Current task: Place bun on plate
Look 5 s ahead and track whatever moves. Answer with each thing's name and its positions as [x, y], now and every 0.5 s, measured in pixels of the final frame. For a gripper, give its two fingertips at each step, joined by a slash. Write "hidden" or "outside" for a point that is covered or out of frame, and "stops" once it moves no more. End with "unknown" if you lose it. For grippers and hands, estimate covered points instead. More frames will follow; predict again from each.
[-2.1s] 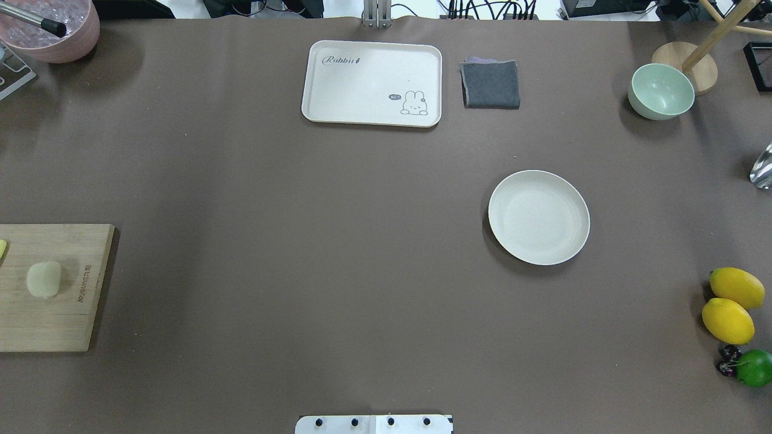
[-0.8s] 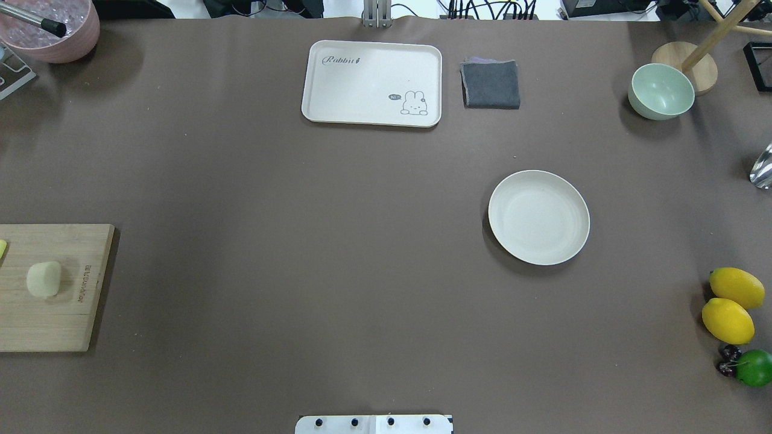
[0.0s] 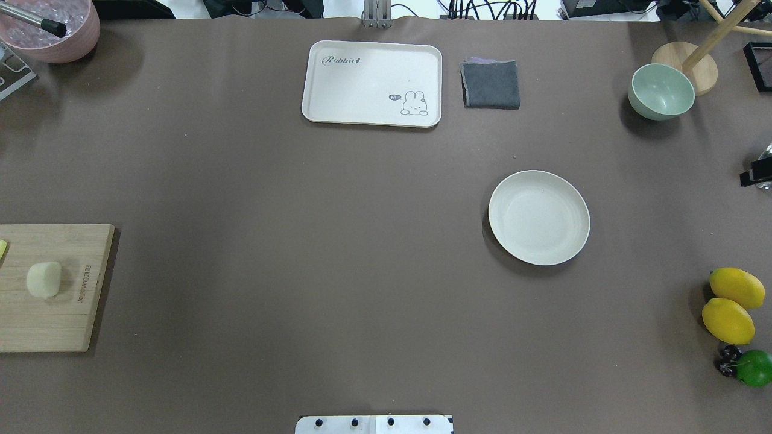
round white plate: [539, 217] [539, 217] [539, 217] [533, 219] [509, 212] [465, 196] [390, 214] [355, 239] stops
robot's left gripper: outside outside outside outside outside outside outside outside outside outside/[29, 174] [6, 236]/[48, 239]
robot's right gripper: [749, 179]/outside [619, 193]/[662, 198] [571, 213]/[608, 220] [573, 225]/[581, 227] [555, 217]/[557, 218] [492, 208]/[493, 209] [422, 224]/[423, 225] [390, 249]/[393, 250] [383, 225]/[418, 240] [442, 166]/[488, 183] [558, 117]/[607, 128]

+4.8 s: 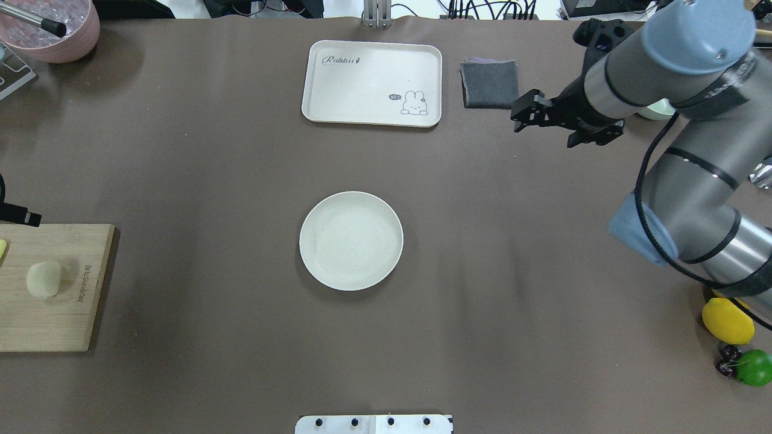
pale steamed bun: [43, 280] [43, 280] [44, 280] [49, 280] [122, 244] [198, 209] [286, 217] [342, 231] [349, 238] [357, 245] [357, 246]
robot's left gripper: outside/[37, 219] [24, 258]/[66, 260] [38, 267]/[70, 271] [59, 265]/[71, 266] [105, 238]/[115, 240] [204, 198]/[214, 198] [306, 208]/[317, 206] [340, 221]/[351, 219] [347, 233]/[361, 232] [329, 226]/[371, 223] [223, 163]/[267, 160]
robot's right gripper: [514, 129]/[562, 144] [613, 109]/[663, 118] [639, 109]/[689, 116] [641, 109]/[691, 116] [643, 111]/[693, 118] [661, 120]/[712, 128] [701, 137]/[752, 142] [720, 143]/[771, 146] [724, 145]/outside [735, 147]/outside outside

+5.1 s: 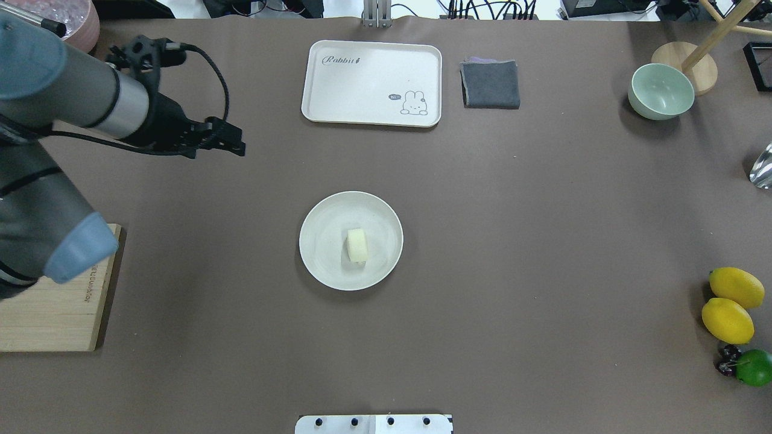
robot's left gripper: [197, 152]/[242, 150] [9, 86]/[57, 98] outside outside outside outside outside outside outside outside outside

